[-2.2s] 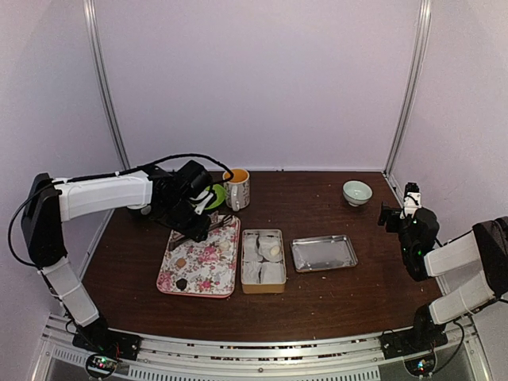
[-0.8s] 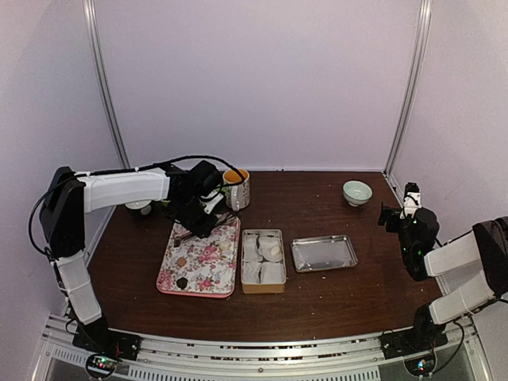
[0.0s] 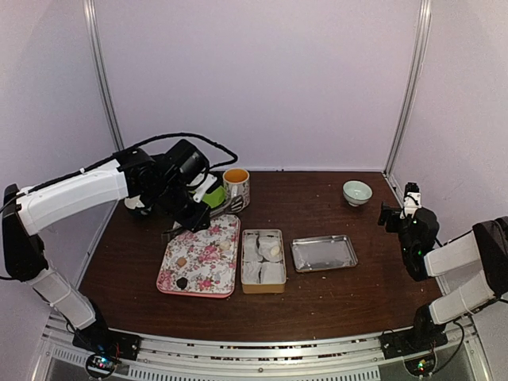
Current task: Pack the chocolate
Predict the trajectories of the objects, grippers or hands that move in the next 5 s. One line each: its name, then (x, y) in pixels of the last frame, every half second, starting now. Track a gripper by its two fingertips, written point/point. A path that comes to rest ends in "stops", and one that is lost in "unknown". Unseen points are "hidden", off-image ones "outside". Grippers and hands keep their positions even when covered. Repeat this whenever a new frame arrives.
metal tongs: (205, 218) (214, 234) (217, 246) (215, 243) (203, 237) (201, 247) (200, 253) (198, 245) (196, 235) (216, 246) (233, 263)
white chocolate piece: (236, 204) (248, 222) (249, 240) (249, 250) (249, 251) (249, 251) (249, 251) (249, 251) (249, 251) hidden hidden
cream chocolate piece: (225, 245) (225, 245) hidden (225, 245) (225, 245) (225, 245) (225, 244) (223, 235) (224, 224) (252, 235) (272, 254)
robot's left gripper: (200, 221)/(208, 226) (212, 237)/(219, 241) (214, 249)/(221, 253) (208, 243)/(222, 251) (190, 236)/(206, 245) (189, 245)/(204, 255) (191, 253)/(204, 262) (192, 248)/(200, 254) (190, 240)/(198, 246) (212, 245)/(220, 252) (230, 269)/(237, 275)

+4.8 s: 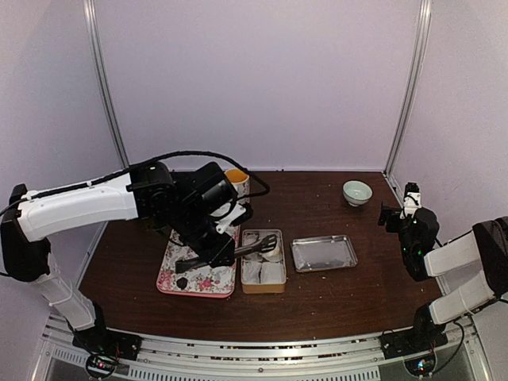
metal tongs: (228, 254) (238, 274) (231, 269) (200, 259) (166, 250) (161, 259) (159, 265) (158, 268) (157, 269) (155, 269) (155, 264)
cream chocolate piece: (269, 243) (276, 266) hidden hidden hidden hidden hidden hidden hidden hidden hidden
robot's left gripper: (224, 257)/(232, 263) (234, 275)/(243, 283) (227, 271)/(239, 281) (194, 251)/(206, 260) (157, 251)/(170, 260) (150, 259)/(162, 268) (151, 268)/(162, 277) (147, 270)/(159, 279) (146, 271)/(157, 280) (147, 273)/(155, 280) (149, 264)/(158, 271)

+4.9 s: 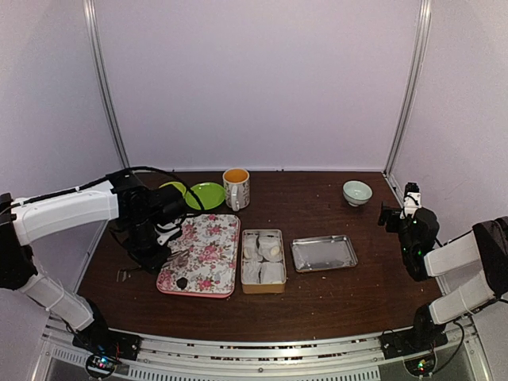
metal tongs: (155, 264) (157, 264) (157, 264) (158, 266) (157, 268) (157, 272) (156, 273) (157, 271) (162, 253) (162, 249) (172, 245)
robot's left gripper: (149, 266)/(157, 273) (149, 264)/(159, 272) (151, 265)/(160, 273) (147, 267)/(158, 276) (150, 269)/(161, 278) (147, 272)/(159, 282) (147, 274)/(157, 283) (148, 275)/(157, 283) (154, 255)/(163, 262) (153, 250)/(162, 258) (168, 248)/(178, 254)

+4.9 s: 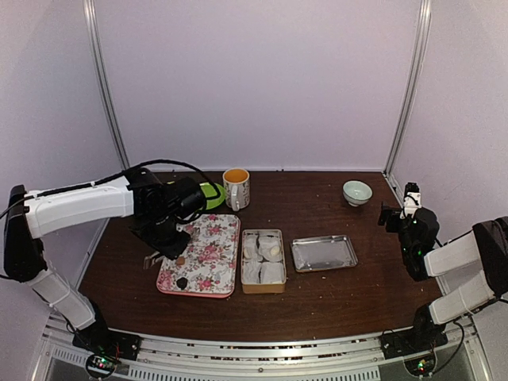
metal tongs: (171, 244) (183, 250) (189, 252) (189, 252) (189, 252) (188, 251) (182, 238) (168, 239) (155, 256) (149, 265) (150, 268)
robot's left gripper: (166, 248)/(176, 254) (178, 257)/(189, 262) (180, 253)/(196, 258) (174, 252)/(198, 258) (173, 257)/(196, 261) (180, 255)/(195, 258) (175, 243)/(186, 245) (156, 244)/(166, 246) (144, 262)/(155, 264) (139, 271)/(153, 274) (139, 274)/(153, 277)

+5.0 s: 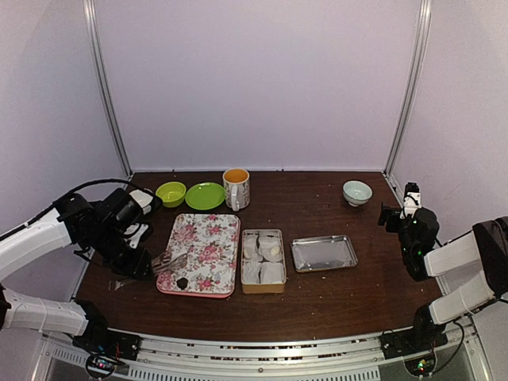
metal tongs: (150, 268) (151, 271) (152, 271) (153, 272) (155, 262) (157, 249) (152, 258) (156, 263) stops
robot's left gripper: (139, 274)/(153, 277) (140, 275)/(154, 279) (142, 276)/(154, 280) (145, 277)/(155, 280) (148, 267)/(157, 270) (150, 255)/(160, 257) (139, 263)/(153, 267) (142, 267)/(158, 272) (141, 260)/(156, 266) (141, 258)/(155, 263) (145, 266)/(158, 270)

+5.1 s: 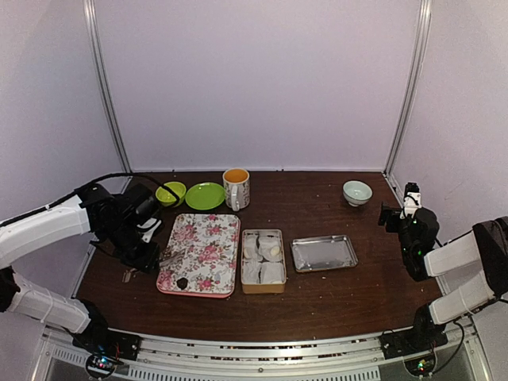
metal tongs: (155, 262) (155, 263) (154, 261) (154, 259) (167, 255) (191, 256) (204, 265) (205, 270) (201, 262) (204, 255) (216, 255)
light brown chocolate piece: (176, 256) (174, 255) (174, 254) (177, 251) (197, 245) (231, 244) (245, 257) (251, 265) (256, 264) stops
robot's left gripper: (145, 266)/(157, 271) (147, 268)/(158, 272) (147, 265)/(156, 269) (150, 265)/(155, 266) (163, 260)/(166, 262) (192, 258)/(195, 260) (201, 273)/(203, 274) (195, 271)/(205, 277) (190, 263)/(201, 269) (189, 258)/(199, 264) (211, 259)/(218, 263)

